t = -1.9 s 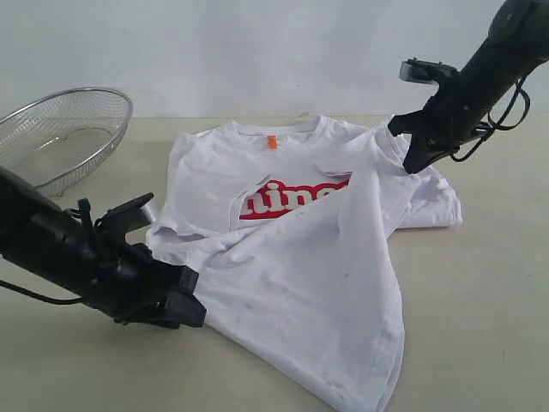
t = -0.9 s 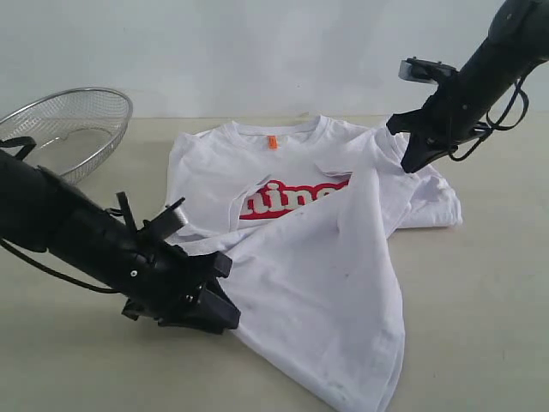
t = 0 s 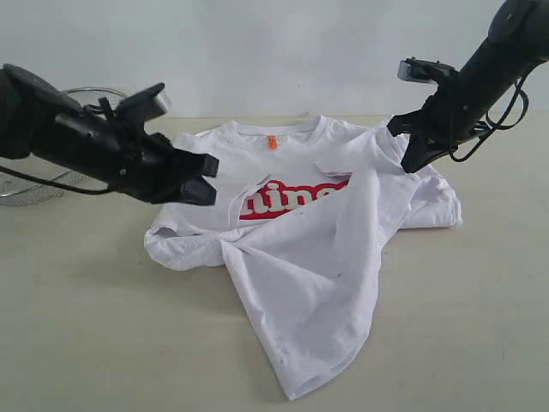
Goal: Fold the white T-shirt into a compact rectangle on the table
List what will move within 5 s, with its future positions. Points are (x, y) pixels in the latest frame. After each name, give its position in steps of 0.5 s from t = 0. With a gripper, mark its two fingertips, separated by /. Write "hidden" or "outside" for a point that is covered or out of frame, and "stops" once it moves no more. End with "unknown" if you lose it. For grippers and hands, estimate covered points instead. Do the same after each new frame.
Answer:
white T-shirt: (298, 225) (298, 225) (298, 225) (298, 225) (299, 225) (301, 226) (305, 224) (301, 199) (290, 179) (288, 176) (277, 172)
robot's left gripper: (212, 198)/(215, 198) (202, 212)/(204, 211) (202, 264)/(205, 263) (225, 327)/(251, 314) (233, 299)/(261, 286) (265, 305)/(289, 291) (293, 313)/(295, 312) (261, 202)/(263, 201) (201, 99)/(203, 98) (208, 104)/(210, 103) (197, 139)/(220, 129)
robot's right gripper: (404, 169)/(404, 169) (404, 169)/(404, 169) (405, 166)/(405, 166) (400, 161)/(401, 161) stops

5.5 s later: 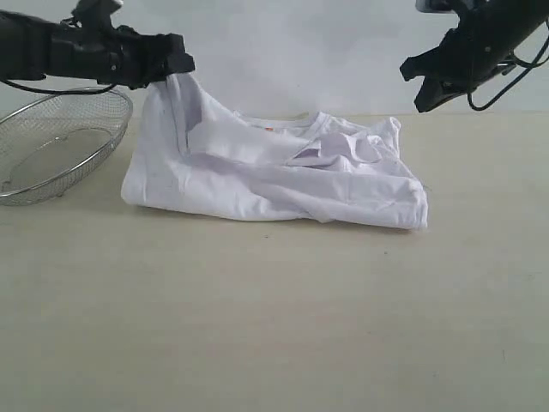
white T-shirt: (266, 167) (278, 173) stops
robot's left gripper: (175, 73)/(196, 64) (198, 148)/(200, 147) (186, 145)/(200, 142) (170, 154)/(172, 154) (157, 178)/(159, 178) (164, 212)/(166, 212) (154, 212)/(157, 212) (153, 199)/(155, 199) (167, 189)/(169, 189) (155, 203)/(157, 203) (161, 215)/(163, 217)
robot's right gripper: (418, 107)/(418, 107) (417, 115)/(417, 115) (419, 119)/(419, 119) (418, 135)/(418, 135) (368, 169)/(368, 169) (372, 215)/(372, 215) (412, 211)/(412, 211) (414, 184)/(414, 184) (396, 185)/(396, 185) (399, 212)/(399, 212) (406, 232)/(406, 232)

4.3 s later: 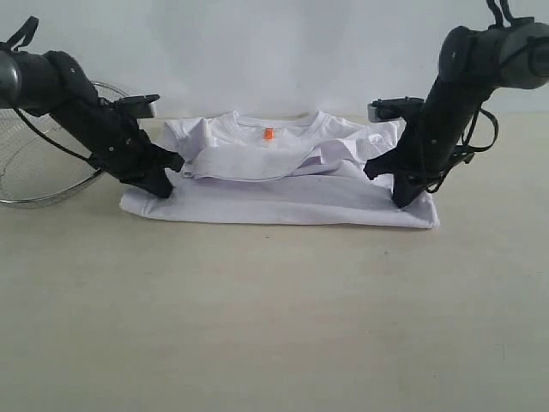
white T-shirt: (280, 173) (279, 175) (279, 176) (279, 176) (279, 177) (282, 191) (282, 215) (267, 240) (259, 251) (260, 251) (277, 258)
wire mesh basket: (51, 142) (56, 148) stops
robot's left gripper: (166, 195)/(168, 195) (156, 211)/(158, 212) (155, 210)/(157, 211) (161, 189)/(163, 190) (165, 198)/(167, 199) (162, 225)/(164, 226) (163, 272)/(165, 273) (121, 336)/(124, 338) (138, 275)/(140, 277) (126, 283)/(129, 284) (123, 288)/(126, 289)
robot's right gripper: (397, 204)/(397, 204) (403, 220)/(403, 220) (402, 234)/(402, 234) (395, 162)/(396, 162) (390, 200)/(390, 200) (397, 234)/(397, 234) (423, 275)/(423, 275) (452, 282)/(452, 282) (414, 217)/(414, 217) (390, 242)/(390, 242) (428, 276)/(428, 276)

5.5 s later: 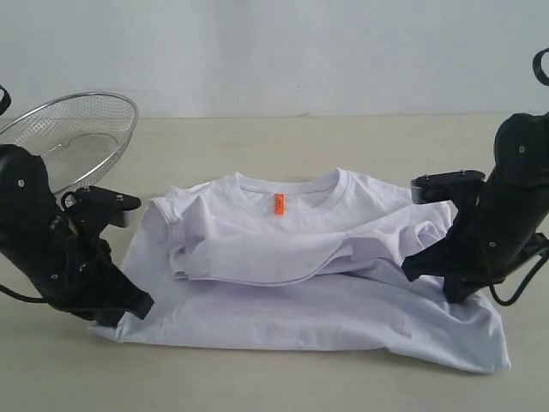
white T-shirt: (303, 270) (307, 272) (311, 275) (312, 276) (314, 276) stops
robot's left gripper: (116, 316)/(119, 317) (147, 256)/(150, 257) (158, 275)/(161, 276) (158, 276)/(161, 276) (158, 276)/(161, 277) (158, 276)/(161, 277) (158, 276)/(161, 277) (158, 275)/(161, 276) (158, 275)/(161, 276) (159, 272)/(161, 273) (159, 268)/(162, 269)
robot's right gripper: (457, 310)/(457, 310) (476, 287)/(476, 287) (425, 273)/(463, 269) (407, 275)/(442, 275) (419, 248)/(420, 248) (440, 156)/(440, 156) (428, 178)/(452, 179) (427, 188)/(450, 189) (452, 174)/(453, 174) (438, 178)/(479, 183) (342, 226)/(342, 226)

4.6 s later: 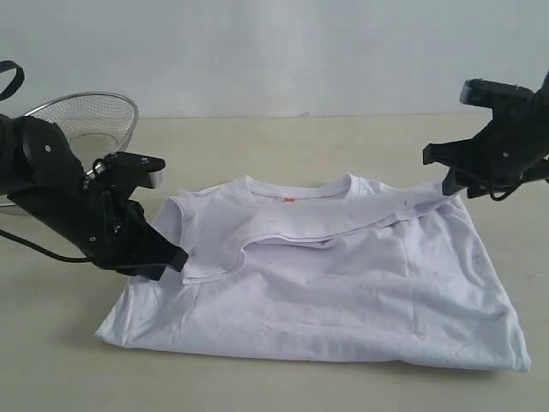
white T-shirt: (318, 276) (318, 276) (318, 276) (317, 274) (317, 274) (317, 274) (317, 274) (317, 274) (317, 274) (316, 271) (313, 265)
robot's left gripper: (159, 271)/(162, 272) (159, 268)/(162, 269) (159, 271)/(162, 272) (159, 273)/(162, 274) (204, 262)/(207, 262) (257, 242)/(260, 243) (240, 244)/(242, 245) (191, 159)/(193, 160) (225, 173)/(227, 173) (221, 248)/(223, 249) (194, 192)/(196, 193)
robot's right gripper: (444, 192)/(463, 195) (314, 229)/(314, 229) (269, 247)/(269, 247) (257, 136)/(257, 136) (308, 166)/(308, 166) (362, 259)/(362, 259) (378, 293)/(378, 293) (378, 293)/(378, 293) (377, 292)/(377, 292) stops

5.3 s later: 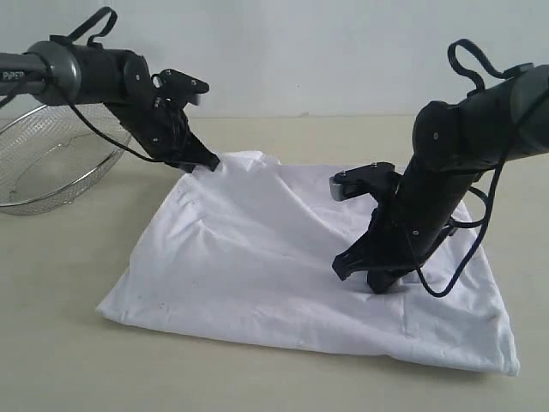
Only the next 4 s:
white T-shirt: (311, 262) (312, 264) (312, 267) (312, 270) (312, 270) (312, 270) (312, 270) (309, 269) (295, 269)
robot's left gripper: (191, 164)/(193, 165) (198, 158)/(200, 158) (183, 279)/(185, 280) (171, 311)/(173, 312) (174, 285)/(176, 285) (173, 266)/(176, 266) (173, 260)/(175, 260) stops
robot's right gripper: (374, 289)/(374, 289) (410, 252)/(410, 252) (432, 255)/(432, 255) (442, 267)/(442, 267) (496, 223)/(496, 223) (513, 202)/(513, 202) (493, 215)/(518, 237) (435, 248)/(462, 271) (367, 269)/(383, 281)

